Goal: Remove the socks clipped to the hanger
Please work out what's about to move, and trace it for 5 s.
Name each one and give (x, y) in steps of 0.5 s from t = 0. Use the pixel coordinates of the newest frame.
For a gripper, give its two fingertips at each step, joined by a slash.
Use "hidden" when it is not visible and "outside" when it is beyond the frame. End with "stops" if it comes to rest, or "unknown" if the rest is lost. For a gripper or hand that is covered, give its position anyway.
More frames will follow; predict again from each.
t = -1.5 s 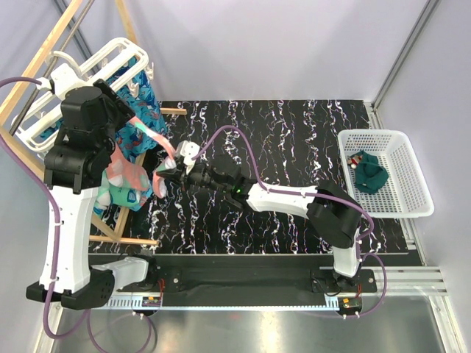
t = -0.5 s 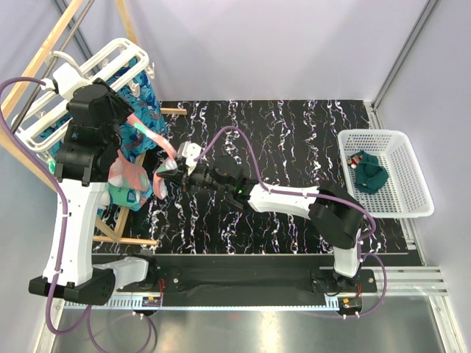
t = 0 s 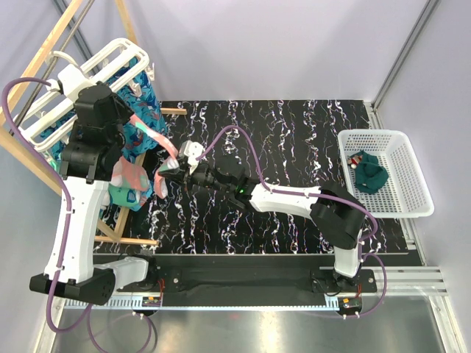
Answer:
pink patterned sock: (160, 153) (161, 152) (162, 151) (164, 149) (187, 152) (259, 107) (306, 128) (341, 147) (373, 172) (362, 171) (365, 169)
robot's left gripper: (111, 107)/(119, 101) (113, 104)/(116, 101) (110, 105)/(117, 99) (113, 100)/(114, 100) (114, 100)/(114, 100) (117, 105)/(134, 94) (130, 118)/(159, 109) (127, 130)/(157, 125) (129, 136)/(159, 133) (122, 138)/(153, 135) (107, 147)/(140, 142)
robot's right gripper: (160, 171)/(160, 171) (161, 169)/(161, 169) (162, 168)/(162, 168) (163, 166)/(163, 166) (188, 147)/(188, 147) (258, 98)/(258, 98) (310, 117)/(310, 117) (359, 132)/(359, 132) (378, 157)/(384, 160) (342, 117)/(367, 128) (260, 124)/(283, 125)

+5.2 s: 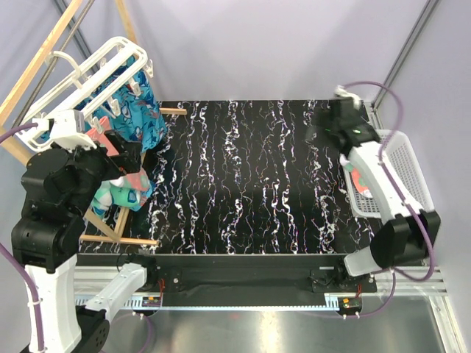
pink patterned sock: (361, 174) (369, 175) (377, 173) (382, 168) stops
robot's left gripper: (107, 148)/(140, 143) (110, 149)/(142, 145) (112, 148)/(144, 145) (109, 148)/(142, 144) (101, 134)/(135, 130) (95, 150)/(129, 143) (107, 164)/(134, 158) (96, 159)/(125, 149) (105, 151)/(133, 144) (116, 150)/(143, 145) (100, 159)/(130, 152)
robot's right gripper: (314, 136)/(338, 142) (358, 164)/(377, 174) (398, 168)/(398, 168) (377, 166)/(383, 172) (319, 118)/(337, 126) (196, 149)/(213, 140) (167, 167)/(180, 154) (176, 169)/(189, 154) stops

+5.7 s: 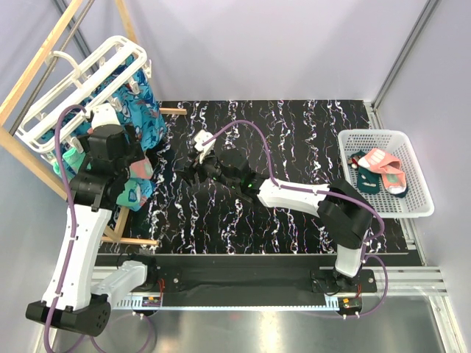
pink patterned sock: (129, 158) (133, 160) (137, 163) (148, 145) (135, 158) (136, 160) (138, 161) (142, 169) (144, 173) stops
robot's left gripper: (104, 153)/(131, 146) (101, 156)/(127, 148) (102, 154)/(128, 147) (122, 149)/(140, 145) (127, 145)/(144, 142) (129, 146)/(145, 144) (111, 133)/(133, 126) (89, 140)/(114, 130) (87, 139)/(110, 127) (94, 133)/(110, 123) (89, 132)/(105, 121)
robot's right gripper: (176, 170)/(188, 155) (176, 170)/(188, 155) (178, 172)/(190, 156) (177, 170)/(189, 155) (154, 172)/(167, 154) (139, 178)/(148, 160) (147, 171)/(147, 171) (151, 173)/(151, 173) (153, 177)/(153, 177) stops

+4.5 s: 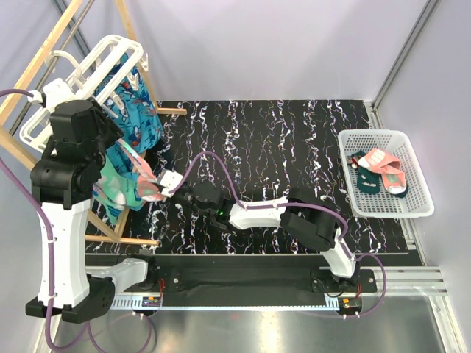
pink patterned sock: (386, 168) (386, 168) (386, 168) (386, 168) (386, 168) (386, 168) hidden (381, 167) (370, 185) stops
pink patterned sock: (143, 175) (142, 174) (140, 173) (140, 172) (145, 153) (189, 155) (295, 124) (362, 141) (370, 152) (373, 157) (377, 159)
robot's left gripper: (94, 133)/(110, 123) (89, 132)/(105, 121) (89, 127)/(103, 116) (96, 120)/(96, 119) (96, 120)/(96, 119) (96, 122)/(108, 114) (129, 132)/(157, 126) (165, 153)/(185, 159) (165, 148)/(185, 155) (153, 140)/(176, 146) (112, 133)/(145, 128)
robot's right gripper: (152, 180)/(152, 180) (152, 180)/(152, 180) (151, 181)/(151, 181) (151, 182)/(151, 182) (174, 160)/(174, 160) (201, 146)/(201, 146) (307, 92)/(307, 92) (384, 129)/(384, 129) (386, 186)/(386, 186) (381, 168)/(394, 181) (276, 128)/(297, 129)

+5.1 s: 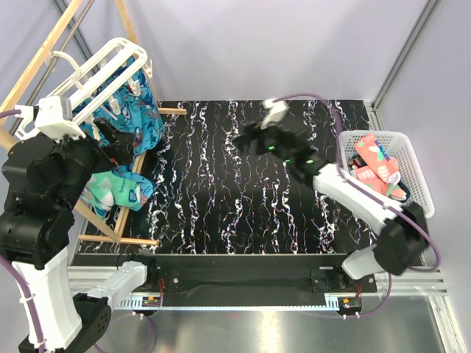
mint green sock: (109, 180) (109, 180) (108, 180) (104, 179) (104, 177) (107, 175) (117, 168) (132, 164) (140, 165) (145, 162) (148, 160)
robot's left gripper: (98, 140)/(133, 133) (84, 163)/(117, 153) (88, 163)/(120, 152) (87, 163)/(119, 152) (89, 163)/(120, 152) (90, 163)/(121, 152) (85, 160)/(117, 148) (85, 152)/(117, 141) (81, 148)/(112, 137) (77, 154)/(109, 140) (76, 158)/(107, 137)
robot's right gripper: (234, 141)/(252, 134) (142, 178)/(151, 159) (116, 188)/(121, 169) (106, 209)/(109, 194) (103, 204)/(109, 189) (107, 189)/(107, 189) (123, 183)/(123, 183) (144, 176)/(144, 176) (155, 173)/(155, 173) (166, 165)/(166, 165) (171, 161)/(171, 161)

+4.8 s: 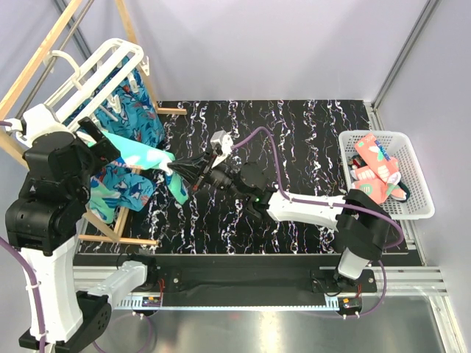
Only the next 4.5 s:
mint green sock: (146, 160) (150, 160) (152, 159) (151, 157) (152, 159) (153, 157) (156, 152) (156, 151) (174, 164) (194, 177)
robot's left gripper: (74, 159)/(106, 139) (85, 151)/(109, 130) (87, 148)/(103, 128) (83, 138)/(93, 124) (84, 143)/(96, 124) (86, 140)/(101, 118) (89, 139)/(102, 121) (88, 137)/(98, 123) (88, 132)/(92, 125) (89, 127)/(89, 126)
robot's right gripper: (170, 163)/(170, 163) (173, 163)/(173, 163) (175, 161)/(175, 161) (175, 160)/(175, 160) (176, 160)/(176, 160) (179, 159)/(179, 159) (186, 154)/(186, 154) stops

